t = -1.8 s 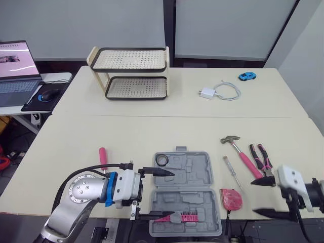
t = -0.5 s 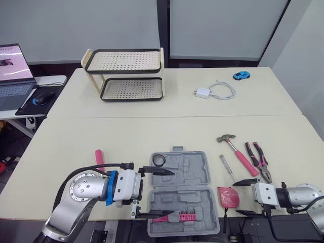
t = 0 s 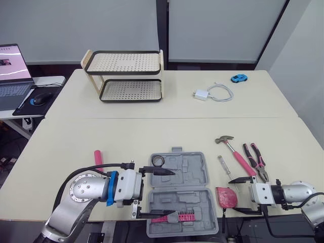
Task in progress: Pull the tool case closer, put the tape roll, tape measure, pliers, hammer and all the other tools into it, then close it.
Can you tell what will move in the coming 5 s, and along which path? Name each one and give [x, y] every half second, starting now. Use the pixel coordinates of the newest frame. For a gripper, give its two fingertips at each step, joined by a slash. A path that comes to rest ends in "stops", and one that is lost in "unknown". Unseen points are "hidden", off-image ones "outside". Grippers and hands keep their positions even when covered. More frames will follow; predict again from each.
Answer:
pink tape measure: [229, 198] [228, 205] [228, 207] [232, 189] [231, 191] [230, 197] [228, 204] stops
left gripper: [176, 174]/[176, 212] [176, 173]/[176, 210] [175, 171]/[176, 208] [172, 170]/[173, 206] [171, 170]/[173, 206] [172, 171]/[173, 207] [172, 172]/[173, 208] [173, 173]/[173, 209] stops
right gripper: [228, 183]/[232, 208] [219, 192]/[222, 216] [213, 196]/[215, 218] [216, 179]/[218, 200] [217, 179]/[218, 201] [216, 184]/[217, 208] [215, 188]/[217, 215] [221, 190]/[225, 219] [225, 191]/[232, 220] stops

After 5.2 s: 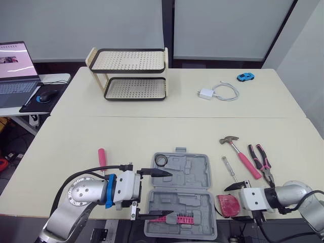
pink tape measure: [228, 206] [229, 199] [230, 192] [223, 182] [213, 169] [204, 167] [198, 164] stops
left gripper: [173, 175]/[174, 212] [171, 173]/[172, 210] [170, 172]/[171, 208] [163, 167]/[166, 200] [154, 159]/[159, 189] [154, 158]/[160, 188] stops
right gripper: [224, 190]/[230, 217] [224, 185]/[229, 210] [225, 180]/[228, 203] [219, 171]/[221, 192] [210, 159]/[209, 179] [202, 158]/[200, 176] [196, 157]/[195, 173] [195, 157]/[194, 173] [195, 157]/[194, 174] [193, 156]/[192, 173] [192, 154]/[191, 173]

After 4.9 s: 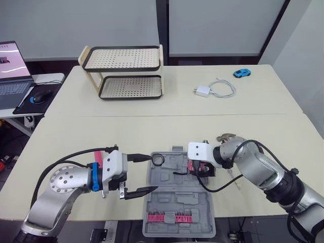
left gripper: [153, 157]/[158, 187] [156, 154]/[161, 184] [158, 154]/[162, 184] [159, 154]/[163, 183] [159, 154]/[163, 184] [156, 152]/[160, 181] [115, 148]/[124, 169] [65, 153]/[80, 165] [48, 148]/[66, 157] [77, 123]/[92, 138] [151, 122]/[155, 148]
right gripper: [191, 154]/[190, 174] [192, 153]/[192, 172] [194, 154]/[193, 169] [196, 155]/[194, 167] [197, 156]/[194, 166] [196, 157]/[193, 167] [227, 145]/[223, 162] [277, 143]/[268, 161] [310, 150]/[293, 163] [315, 153]/[295, 165] [310, 164]/[290, 175]

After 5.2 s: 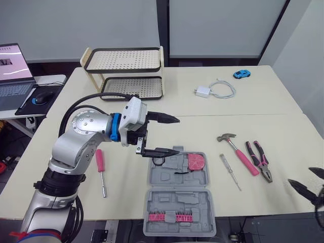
pink and black pliers: [259, 161] [259, 161] [259, 161] [258, 161] [247, 158] [219, 154] [191, 151] [179, 168] [176, 174] [175, 175] [173, 175]
left gripper: [180, 121]/[180, 152] [184, 126]/[185, 157] [183, 124]/[185, 155] [184, 123]/[186, 154] [177, 127]/[178, 158] [160, 137]/[159, 167] [143, 147]/[140, 177] [133, 152]/[130, 182] [131, 154]/[128, 184] stops
right gripper: [308, 168]/[288, 179] [280, 167]/[265, 173] [274, 168]/[260, 172] [269, 166]/[258, 169] [255, 162]/[248, 166] [229, 156]/[225, 163] [204, 150]/[201, 160] [192, 165]/[190, 174] [188, 172]/[187, 178] [186, 172]/[184, 179] [183, 172]/[182, 179]

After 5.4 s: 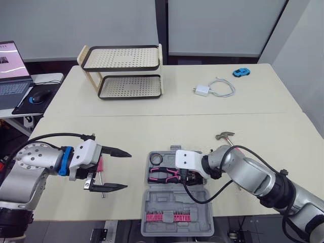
left gripper: [132, 156]/[128, 186] [134, 156]/[130, 186] [137, 157]/[132, 187] [136, 157]/[132, 187] [100, 160]/[103, 184] [64, 164]/[75, 182] [28, 167]/[46, 179] [86, 162]/[92, 176] [134, 188]/[135, 190] [145, 187]/[146, 188] [151, 181]/[152, 182]
right gripper: [181, 172]/[180, 180] [169, 169]/[170, 172] [171, 178]/[171, 181] [171, 178]/[170, 181] [214, 169]/[210, 178] [257, 160]/[250, 174] [300, 151]/[291, 170] [248, 160]/[246, 176] [216, 182]/[216, 184] [210, 186]/[210, 187] [206, 182]/[206, 183]

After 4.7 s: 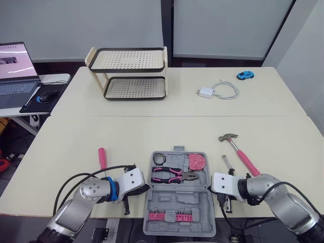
pink tape measure: [196, 161] [196, 154] [196, 147] [196, 145] [196, 144] stops
pink and black pliers: [174, 176] [175, 167] [175, 159] [175, 157] [176, 155] stops
grey tool case: [179, 193] [180, 184] [181, 174] [181, 172] [181, 169] stops
left gripper: [149, 186]/[150, 188] [152, 177]/[153, 178] [155, 167]/[156, 169] [156, 165]/[157, 167] [157, 163]/[157, 165] [157, 161]/[158, 162] [158, 162]/[158, 163] [141, 159]/[144, 161] [114, 153]/[120, 158] [86, 147]/[97, 155] [50, 157]/[68, 161]
right gripper: [208, 187]/[208, 189] [206, 178]/[206, 179] [204, 169]/[204, 170] [204, 166]/[204, 168] [204, 164]/[204, 165] [205, 161]/[205, 163] [205, 162]/[205, 163] [220, 156]/[218, 160] [245, 147]/[240, 154] [270, 137]/[261, 147] [306, 140]/[291, 149]

